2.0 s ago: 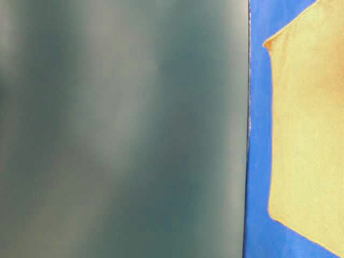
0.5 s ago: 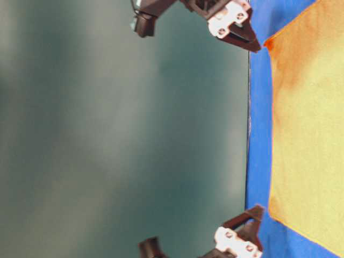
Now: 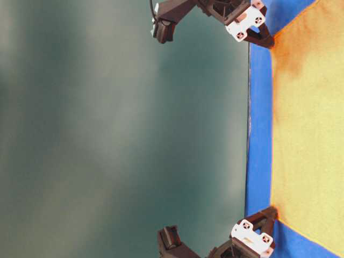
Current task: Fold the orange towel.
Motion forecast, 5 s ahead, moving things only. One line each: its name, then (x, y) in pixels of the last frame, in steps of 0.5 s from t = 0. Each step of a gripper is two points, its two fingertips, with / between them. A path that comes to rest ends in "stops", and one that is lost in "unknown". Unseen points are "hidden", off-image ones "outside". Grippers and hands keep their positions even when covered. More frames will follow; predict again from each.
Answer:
orange towel: (311, 128) (311, 128) (306, 126) (309, 124) (324, 127) (328, 128) stops
robot's left gripper: (267, 215)/(272, 205) (271, 211)/(272, 209) (249, 207)/(250, 206) (260, 220)/(261, 220) outside outside outside (267, 248)/outside (288, 236)/(311, 245) (300, 232)/(323, 237) (322, 235)/(325, 235)
robot's right gripper: (267, 50)/(263, 42) (267, 49)/(264, 43) (247, 47)/(244, 41) (252, 40)/(249, 36) outside outside outside outside/(261, 5) (304, 10)/(287, 9) (328, 15)/(308, 10) (323, 14)/(316, 13)

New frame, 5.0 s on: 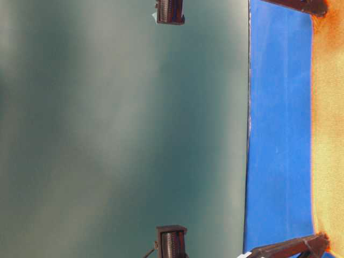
orange towel: (328, 127) (313, 128) (273, 128) (268, 125) (274, 103) (280, 75) (291, 21) (301, 35) (304, 82) (301, 97) (296, 97)
robot's left gripper: (322, 235)/(325, 235) (277, 228)/(279, 228) (212, 230)/(212, 231) (190, 220)/(190, 222) (183, 136)/(184, 138) (183, 67)/(186, 68) outside (307, 19)/(311, 18) (336, 104)/(342, 105) (327, 102)/outside (288, 129)/(328, 145)
robot's right gripper: (323, 14)/(316, 13) (277, 19)/(273, 17) (196, 9)/(197, 9) (203, 20)/(202, 18) (190, 76)/(189, 71) (186, 92)/(184, 86) (190, 46)/(187, 41) (222, 85)/(219, 81) (230, 116)/(226, 111) (233, 127)/(220, 110) (219, 122)/(207, 107)

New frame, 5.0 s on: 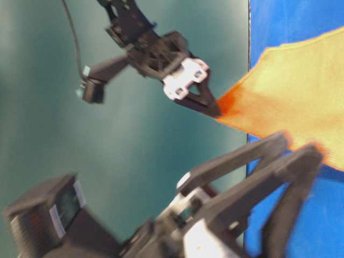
orange towel: (296, 97) (308, 98) (309, 98) (309, 98) (309, 98) (309, 98) (310, 98) (307, 99) (301, 100) (294, 98) (299, 95)
robot's left gripper: (288, 129)/(328, 145) (204, 215)/(215, 233) outside (179, 241)/outside (186, 159)/(195, 150) (247, 144)/(260, 129) (271, 136)/(275, 132) (274, 135)/(275, 134) (256, 141)/(257, 140) (235, 137)/(237, 136) (250, 148)/(252, 147)
robot's right gripper: (219, 122)/(207, 107) (188, 71)/(180, 64) (194, 10)/(189, 16) (192, 12)/(188, 18) (207, 52)/(201, 42) (272, 66)/(260, 51) (279, 62)/(274, 57) (276, 66)/(271, 61) (258, 74)/(254, 68) (245, 66)/(242, 61) (262, 40)/(258, 37)

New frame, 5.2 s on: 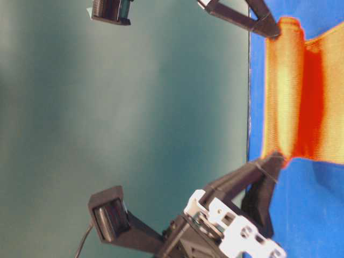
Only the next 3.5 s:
orange towel: (305, 92) (321, 90) stops
robot's left gripper: (275, 155)/(278, 156) (332, 157)/(335, 158) (326, 157)/outside (213, 195)/(228, 213) outside outside outside outside
robot's right gripper: (281, 30)/(276, 29) (337, 18)/(327, 20) outside/(321, 25) (233, 13)/(225, 21) outside outside outside outside

